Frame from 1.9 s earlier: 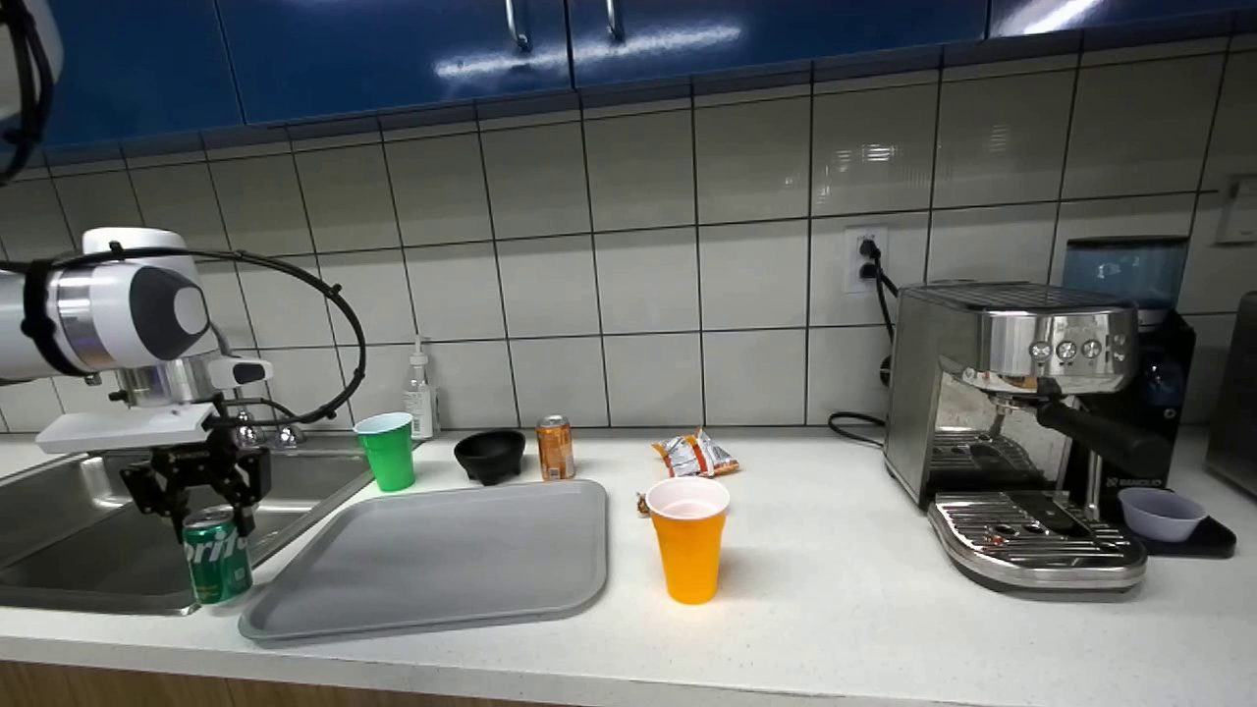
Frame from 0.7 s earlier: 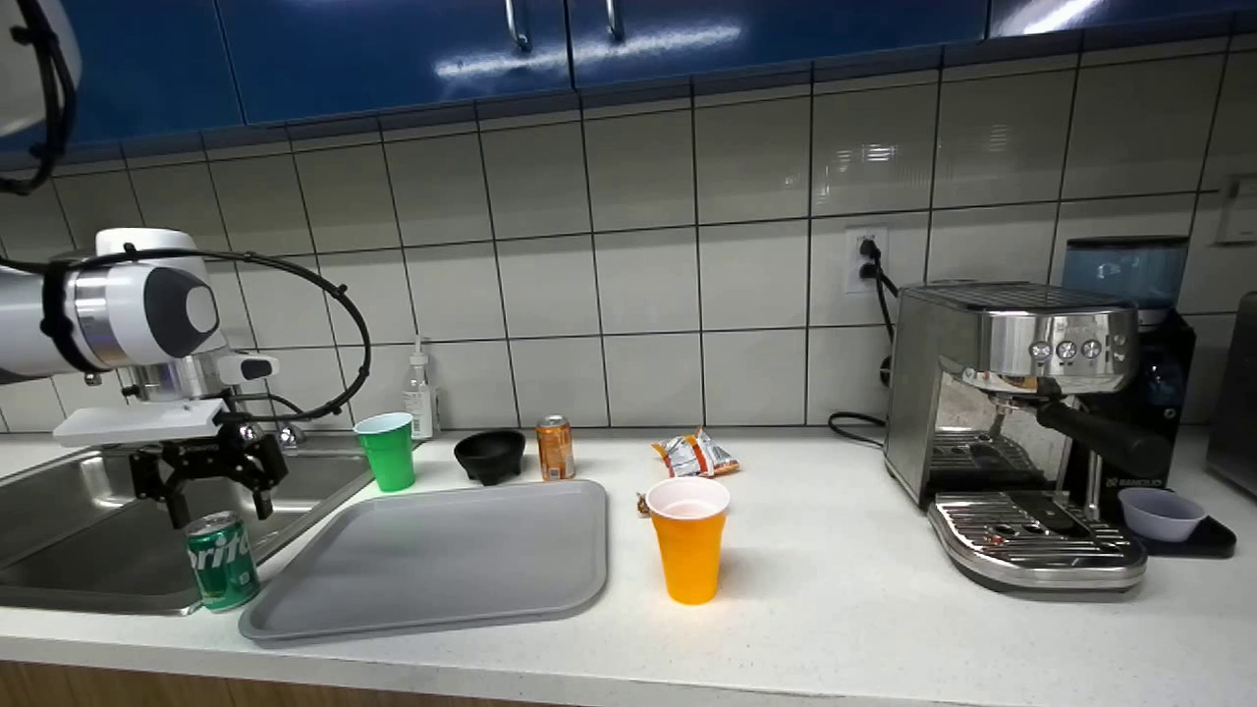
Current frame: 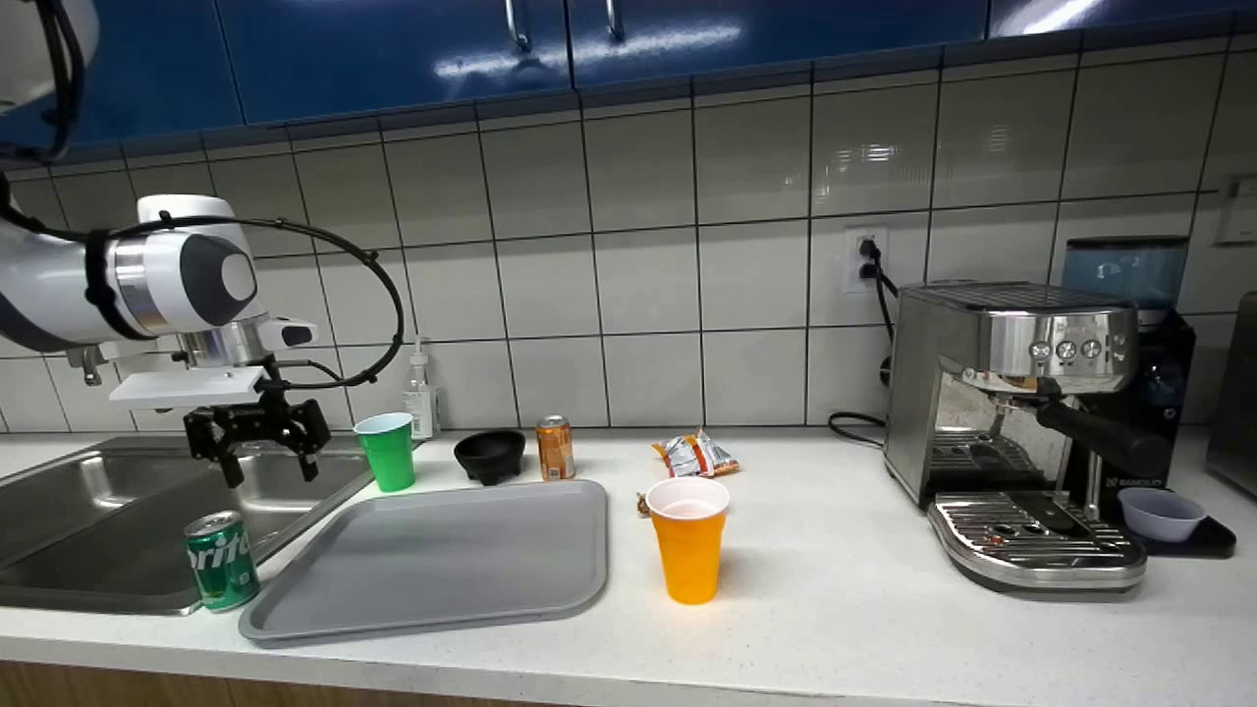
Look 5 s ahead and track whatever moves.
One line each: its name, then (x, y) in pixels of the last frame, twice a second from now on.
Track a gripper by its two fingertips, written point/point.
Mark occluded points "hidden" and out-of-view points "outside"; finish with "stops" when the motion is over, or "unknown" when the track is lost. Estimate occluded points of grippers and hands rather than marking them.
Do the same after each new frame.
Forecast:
gripper: (311, 476)/(240, 484) (354, 460)/(288, 465) (408, 450)/(345, 454) (461, 446)/(400, 449) (503, 441)/(441, 445) (523, 437)/(464, 441) (542, 437)/(486, 441) (555, 439)/(503, 442) (563, 436)/(514, 437) (570, 431)/(522, 432) (572, 429)/(526, 429)

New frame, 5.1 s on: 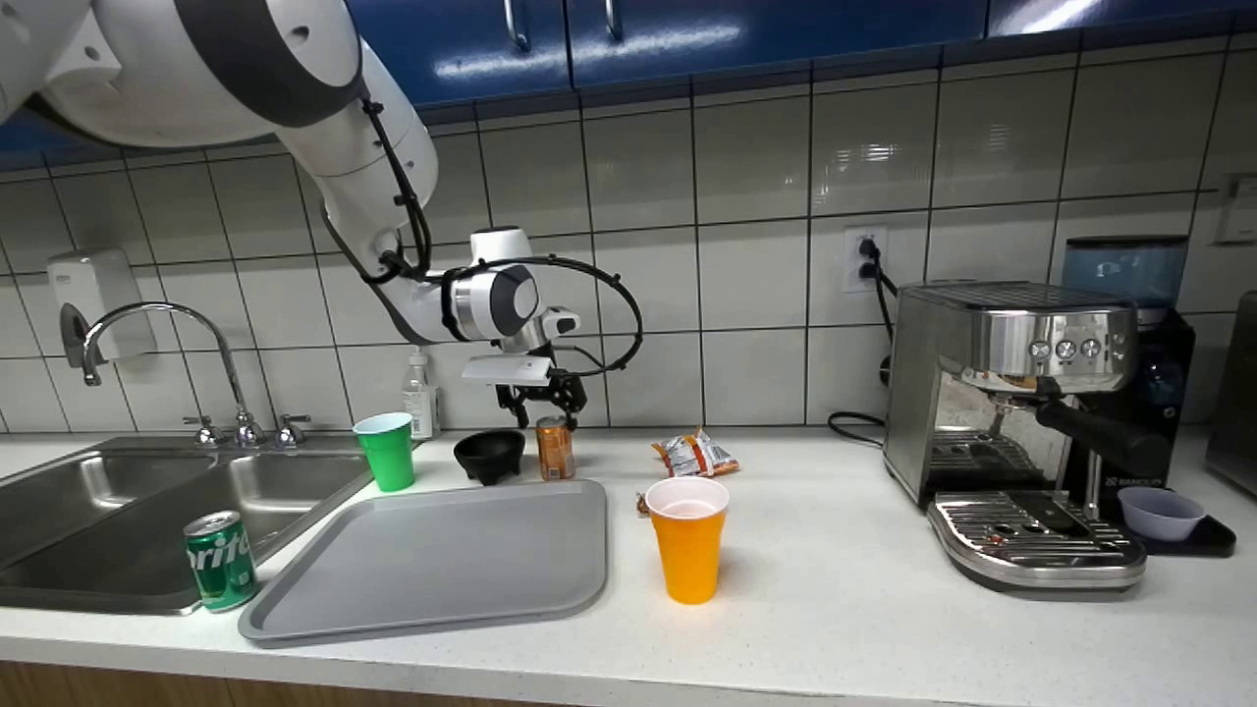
orange soda can: (556, 448) (554, 448) (553, 448) (552, 448) (552, 446) (547, 432) (538, 430) (524, 441) (507, 464) (481, 473) (458, 477)
gripper: (572, 428)/(527, 428) (577, 431)/(532, 430) (577, 433)/(533, 432) (571, 437)/(542, 437) (572, 436)/(542, 435) (569, 419)/(539, 420) (562, 416)/(531, 416) (546, 426)/(513, 426) (531, 447)/(496, 448) (506, 454)/(471, 456) (481, 458)/(447, 461)

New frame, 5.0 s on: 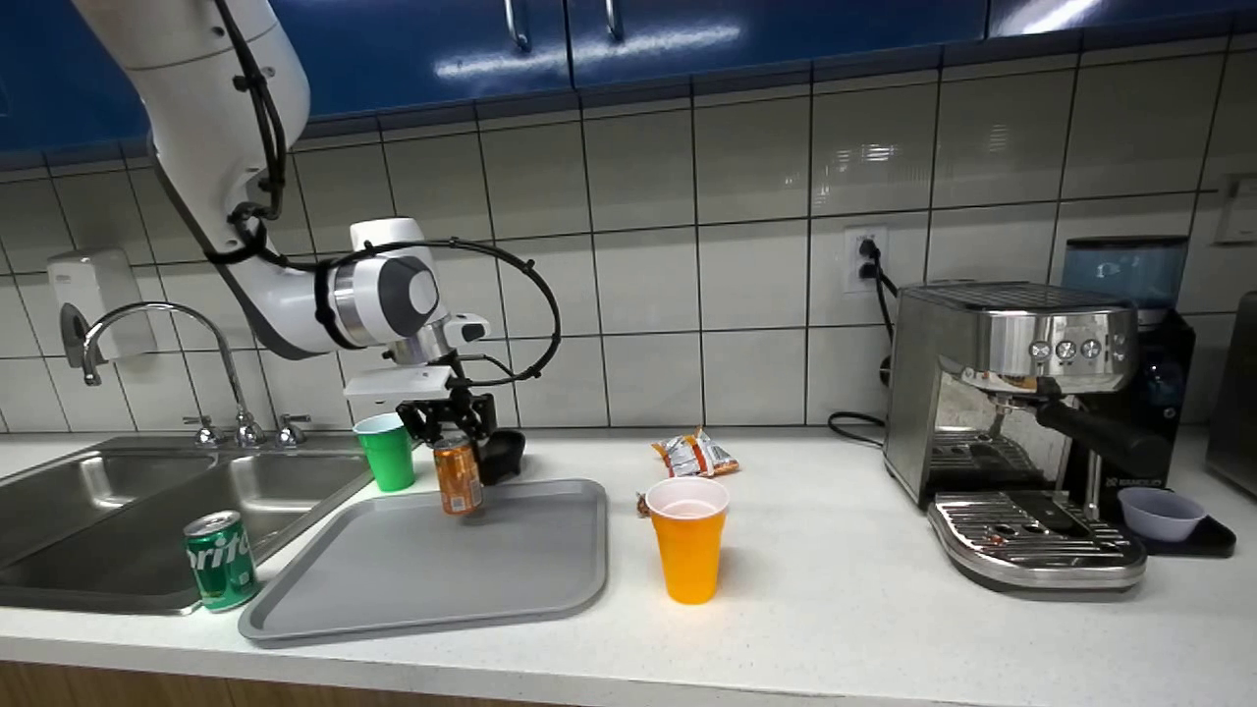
orange soda can: (458, 477) (437, 477) (434, 482) (431, 486) stops
gripper: (481, 458)/(447, 461) (461, 459)/(426, 462) (450, 463)/(415, 465) (451, 463)/(408, 465) (457, 451)/(404, 454) (470, 430)/(418, 432) (499, 414)/(448, 415) (537, 408)/(486, 407) (574, 409)/(524, 407) (607, 421)/(558, 417) (630, 438)/(584, 430)

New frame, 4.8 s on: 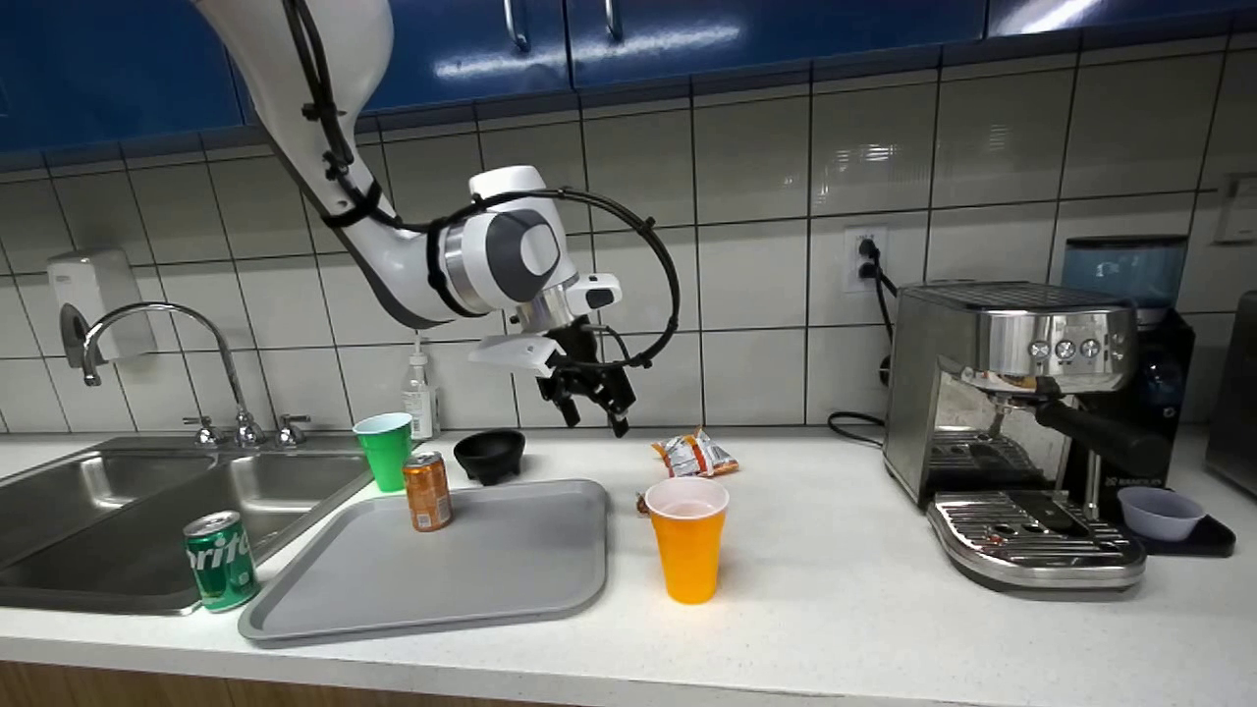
gripper: (622, 433)/(575, 427) (633, 439)/(588, 430) (633, 439)/(588, 431) (641, 447)/(600, 435) (660, 446)/(624, 434) (675, 457)/(642, 443) (684, 474)/(653, 460) (685, 492)/(655, 479) (692, 500)/(664, 486) (692, 505)/(670, 493) (690, 503)/(678, 497)

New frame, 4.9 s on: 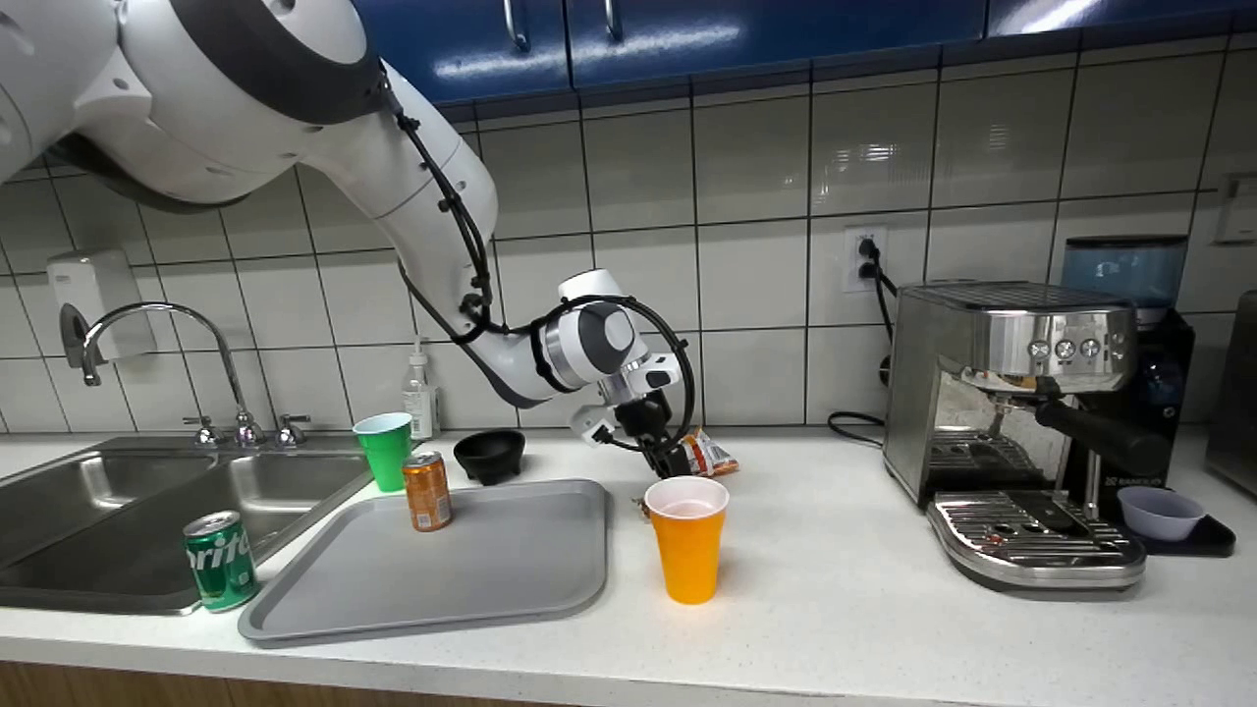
orange wrapped snack bar: (674, 499) (672, 493) (656, 474) (630, 470) (602, 467) (574, 466) (547, 478) (528, 490) (517, 497) (511, 507) (511, 507)
gripper: (690, 504)/(678, 497) (688, 499)/(677, 492) (673, 479)/(662, 473) (643, 463)/(631, 459) (613, 463)/(600, 460) (586, 467)/(572, 464) (558, 478)/(543, 476) (538, 489)/(523, 487) (528, 494)/(513, 492) (540, 488)/(507, 484) (564, 479)/(529, 475)

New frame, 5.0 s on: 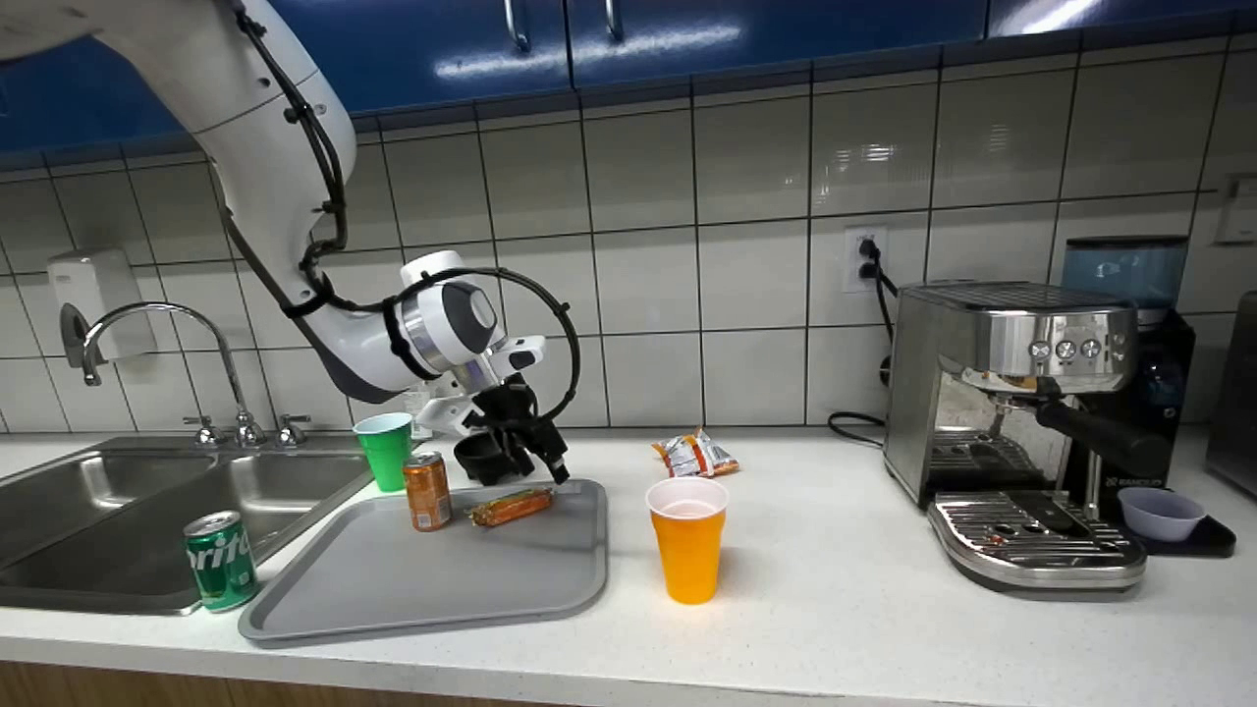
gripper: (564, 479)/(529, 475) (591, 463)/(557, 458) (623, 447)/(590, 440) (651, 440)/(620, 429) (666, 437)/(639, 423) (678, 439)/(654, 423) (689, 441)/(666, 425) (697, 444)/(677, 428) (698, 446)/(683, 433) (695, 443)/(691, 440) (692, 438)/(692, 438)

